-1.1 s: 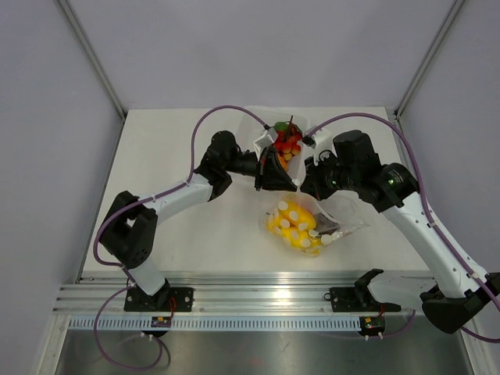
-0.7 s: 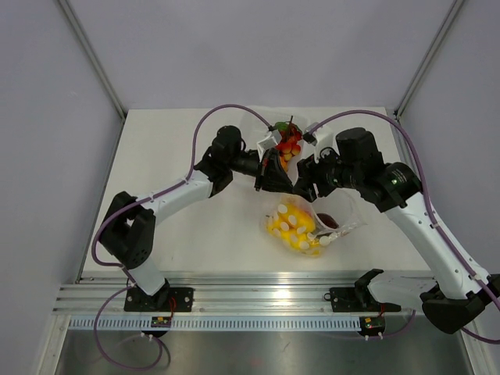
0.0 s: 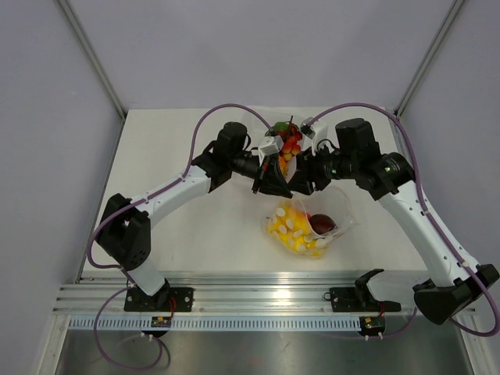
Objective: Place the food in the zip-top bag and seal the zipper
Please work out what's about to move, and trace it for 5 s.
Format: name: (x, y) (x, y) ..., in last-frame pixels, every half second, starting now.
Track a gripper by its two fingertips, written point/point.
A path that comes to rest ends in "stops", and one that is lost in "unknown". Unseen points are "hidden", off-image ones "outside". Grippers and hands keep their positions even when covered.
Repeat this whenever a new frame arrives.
clear polka-dot zip-top bag with toy fruit: (309, 222) (310, 222) (309, 223) (290, 212) (263, 196) (251, 190) (252, 192) (269, 208) (232, 187) (216, 160) (185, 170)
robot's left gripper: (293, 196)/(293, 196) (293, 196)/(293, 196) (293, 195)/(293, 195) (280, 178)/(280, 178) (245, 157)/(245, 157) (227, 146)/(227, 146) (223, 146)/(223, 146) (198, 129)/(198, 129) (175, 106)/(175, 106) (166, 101)/(166, 101) (126, 84)/(127, 84)
robot's right gripper: (288, 186)/(296, 179) (287, 191)/(293, 186) (293, 190)/(293, 190) (301, 190)/(301, 190) (310, 197)/(310, 197) (310, 200)/(311, 199) (306, 201)/(306, 201) (282, 190)/(282, 190) (241, 155)/(241, 155) (217, 125)/(217, 125) (169, 161)/(176, 154)

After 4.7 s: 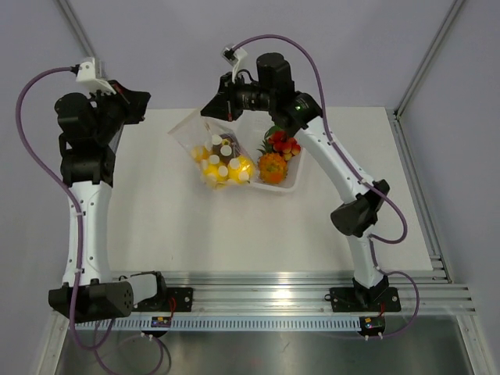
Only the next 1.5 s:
clear polka-dot zip-top bag with toy fruit: (214, 151) (169, 180) (159, 189) (159, 191)
robot's left gripper: (148, 93)/(148, 93) (127, 89)/(132, 88) (143, 104)/(154, 102) (178, 138)/(200, 138)
robot's right gripper: (202, 113)/(202, 113) (159, 187)/(169, 175) (225, 154)/(249, 142) (312, 174)/(343, 174)

